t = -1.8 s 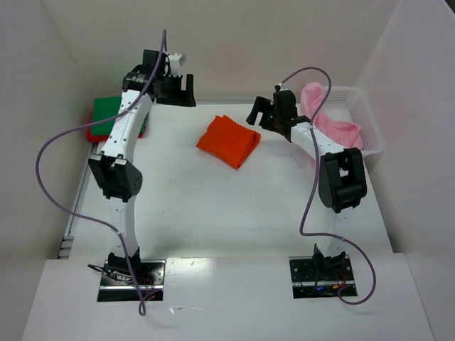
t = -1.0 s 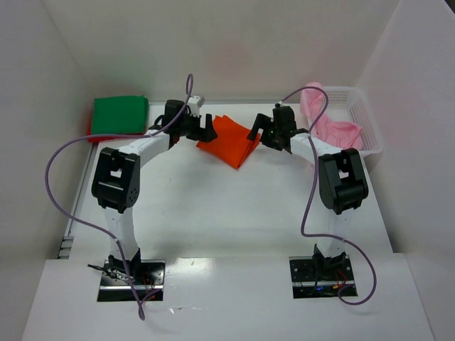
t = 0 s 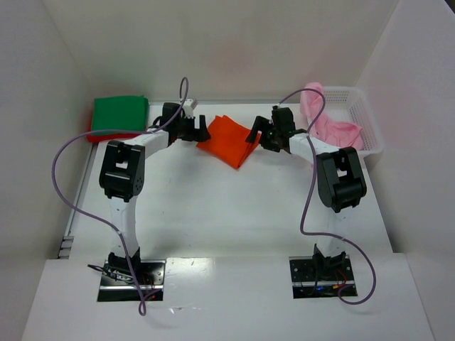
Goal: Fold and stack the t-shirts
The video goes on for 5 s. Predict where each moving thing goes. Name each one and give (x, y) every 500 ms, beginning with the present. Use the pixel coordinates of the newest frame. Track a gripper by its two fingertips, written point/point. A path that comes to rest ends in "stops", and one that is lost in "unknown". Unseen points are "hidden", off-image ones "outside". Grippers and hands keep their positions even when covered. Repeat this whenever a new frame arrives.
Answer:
robot's left gripper: (194, 135)/(210, 137) (179, 121)/(198, 126) (167, 127)/(188, 130) (157, 130)/(179, 130) (170, 138)/(190, 136) (182, 133)/(199, 132) (173, 140)/(192, 137) (178, 143)/(194, 137) (186, 133)/(199, 129) (187, 144)/(200, 138) (190, 143)/(203, 137)
robot's right gripper: (246, 140)/(263, 146) (247, 140)/(263, 145) (244, 143)/(259, 149) (239, 132)/(253, 138) (232, 123)/(244, 128) (240, 115)/(259, 119) (255, 116)/(276, 118) (258, 123)/(279, 125) (258, 124)/(279, 126) (257, 128)/(277, 130) (254, 129)/(274, 132)

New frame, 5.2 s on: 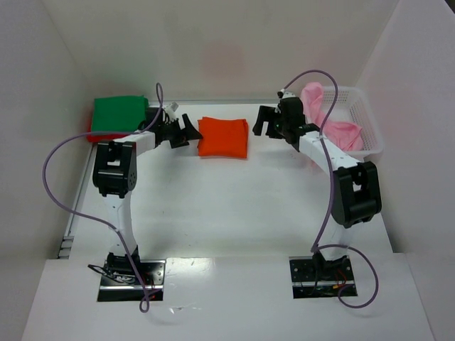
orange t-shirt: (223, 138) (223, 138) (223, 138) (223, 137) (212, 130) (190, 120) (155, 108) (138, 104) (125, 101) (123, 107) (123, 111)
robot's left gripper: (190, 143)/(203, 137) (201, 144)/(214, 138) (204, 141)/(215, 134) (208, 142)/(212, 139) (203, 134)/(203, 134) (173, 108)/(173, 108) (140, 98)/(140, 98) (125, 96)/(125, 96) (110, 96)/(110, 96) (97, 105)/(114, 96) (94, 102)/(112, 92)
robot's right gripper: (254, 129)/(274, 132) (252, 134)/(264, 136) (252, 130)/(263, 132) (255, 122)/(268, 123) (258, 121)/(271, 122) (270, 115)/(284, 116) (275, 123)/(289, 125) (273, 128)/(287, 131) (273, 128)/(287, 131) (272, 128)/(285, 131) (270, 135)/(283, 138)

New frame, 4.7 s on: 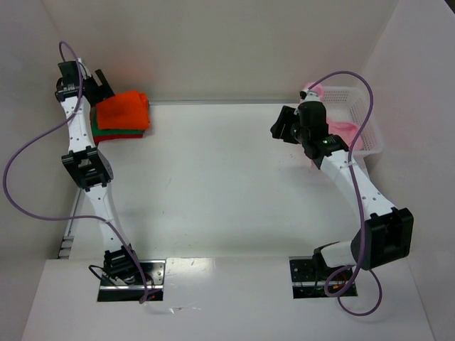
robot's left gripper: (95, 104)/(114, 94) (95, 103)/(113, 93) (128, 121)/(129, 121) (116, 117)/(116, 117) (100, 128)/(111, 114) (99, 130)/(110, 119) (109, 143)/(109, 143) (93, 145)/(95, 142) (98, 152)/(103, 138) (102, 147)/(104, 131) (105, 141)/(105, 127)
robot's right gripper: (271, 129)/(285, 132) (270, 135)/(283, 138) (267, 130)/(280, 132) (267, 128)/(281, 130) (266, 130)/(281, 132) (265, 130)/(281, 132) (265, 128)/(281, 131) (265, 128)/(281, 131) (264, 128)/(282, 131) (267, 125)/(288, 131) (288, 119)/(309, 129)

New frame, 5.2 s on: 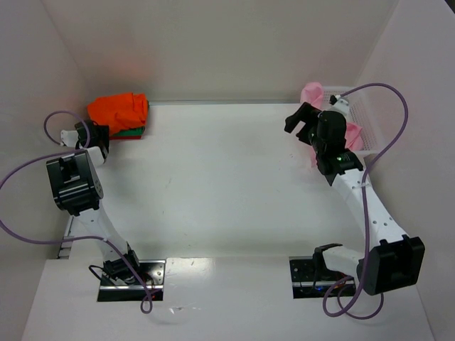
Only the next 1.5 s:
robot's left gripper: (105, 141)/(105, 127) (100, 130)/(100, 129) (91, 128)/(91, 126) (86, 136)/(89, 115)

